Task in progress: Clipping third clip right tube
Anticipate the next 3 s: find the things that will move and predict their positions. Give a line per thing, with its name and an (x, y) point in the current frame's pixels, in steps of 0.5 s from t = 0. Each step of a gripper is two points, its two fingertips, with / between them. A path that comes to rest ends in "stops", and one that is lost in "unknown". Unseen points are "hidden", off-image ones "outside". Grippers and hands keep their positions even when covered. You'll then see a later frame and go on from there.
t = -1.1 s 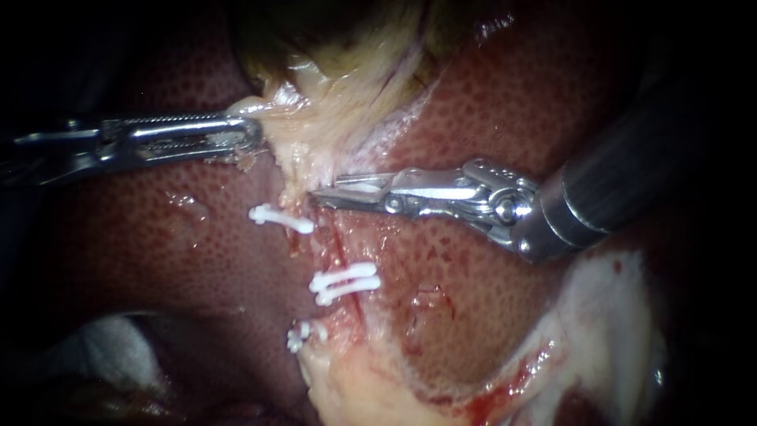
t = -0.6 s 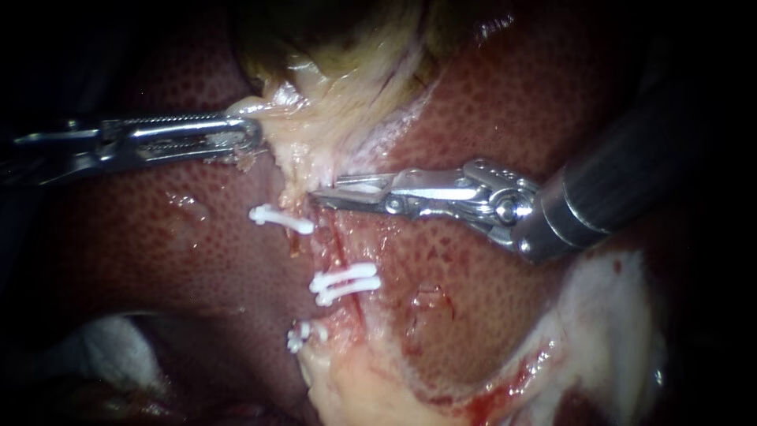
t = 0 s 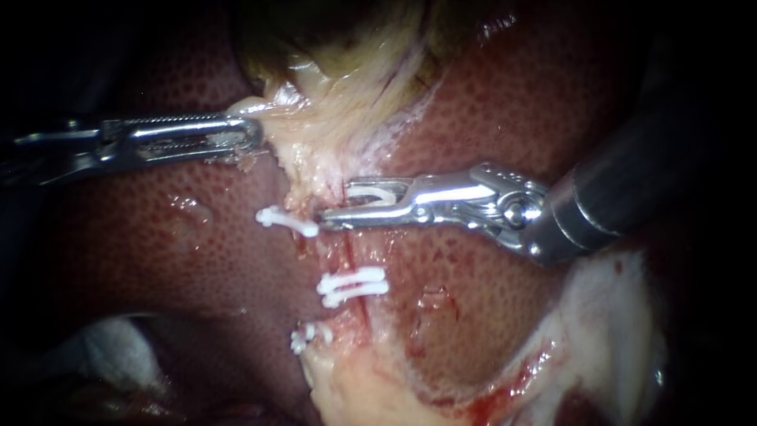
white plastic surgical clip: (363, 201) (367, 237) (356, 263) (356, 259) (344, 267) (337, 265) (332, 263)
right gripper: (319, 220)/(344, 188) (329, 259)/(343, 222) (321, 288)/(323, 247) (322, 282)/(319, 246) (311, 289)/(305, 257) (303, 283)/(297, 257) (297, 271)/(295, 259)

